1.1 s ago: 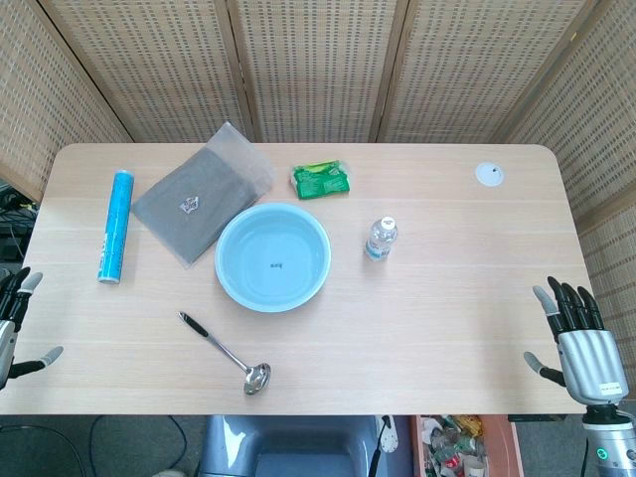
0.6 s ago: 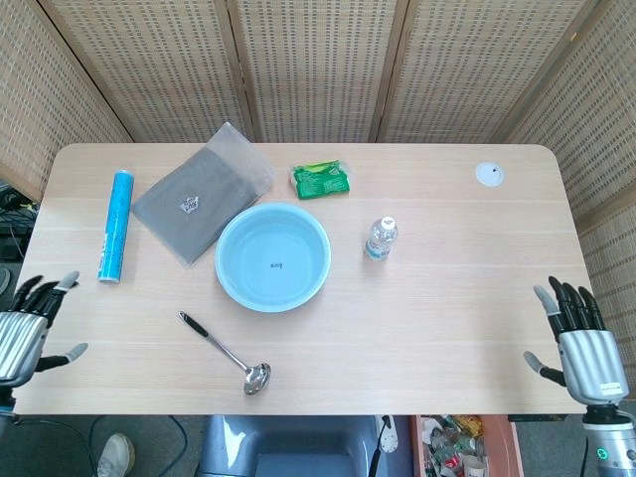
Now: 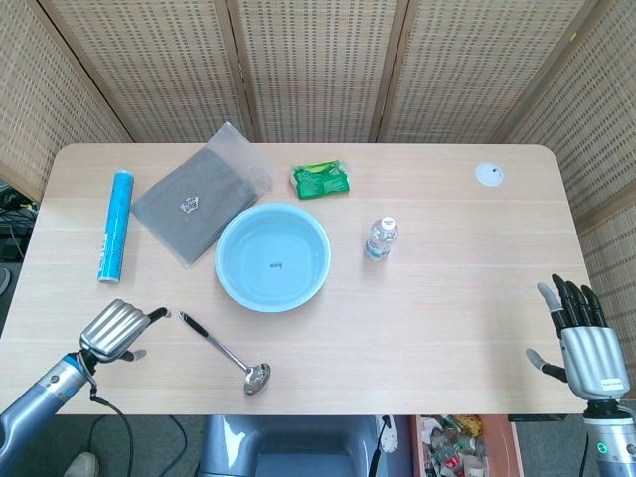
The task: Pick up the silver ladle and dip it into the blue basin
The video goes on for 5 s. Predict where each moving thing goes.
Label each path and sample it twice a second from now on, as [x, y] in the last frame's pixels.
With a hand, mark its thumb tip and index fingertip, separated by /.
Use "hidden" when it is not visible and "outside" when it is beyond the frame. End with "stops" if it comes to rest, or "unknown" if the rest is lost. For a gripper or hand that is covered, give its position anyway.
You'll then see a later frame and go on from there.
silver ladle with black handle: [227, 353] [227, 353] [227, 353] [227, 353] [226, 353] [223, 353] [214, 342] [217, 326] [231, 282] [241, 245] [252, 241]
left robot hand: [145, 353]/[169, 314] [171, 343]/[192, 315] [191, 338]/[212, 318] [197, 336]/[216, 319] [200, 336]/[217, 322] [198, 333]/[210, 322] [182, 326]/[192, 313] [182, 311]/[189, 298] [195, 271]/[200, 259] [203, 235]/[208, 223] [221, 230]/[228, 219]
right robot hand: [528, 350]/[539, 283] [528, 350]/[540, 283] [532, 349]/[546, 281] [534, 348]/[548, 280] [534, 349]/[549, 281] [535, 349]/[550, 280] [534, 349]/[548, 281] [531, 348]/[545, 280] [534, 343]/[549, 275] [544, 337]/[563, 268] [551, 332]/[570, 264]

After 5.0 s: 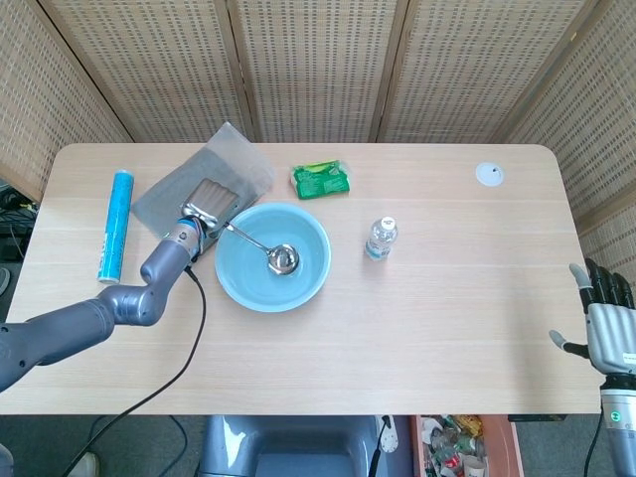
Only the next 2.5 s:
silver ladle with black handle: [252, 241] [258, 244] [260, 246] [266, 245] stops
left robot hand: [221, 230]/[228, 219] [231, 231]/[237, 221] [237, 233]/[244, 222] [242, 231]/[250, 220] [240, 229]/[246, 216] [234, 225]/[242, 210]

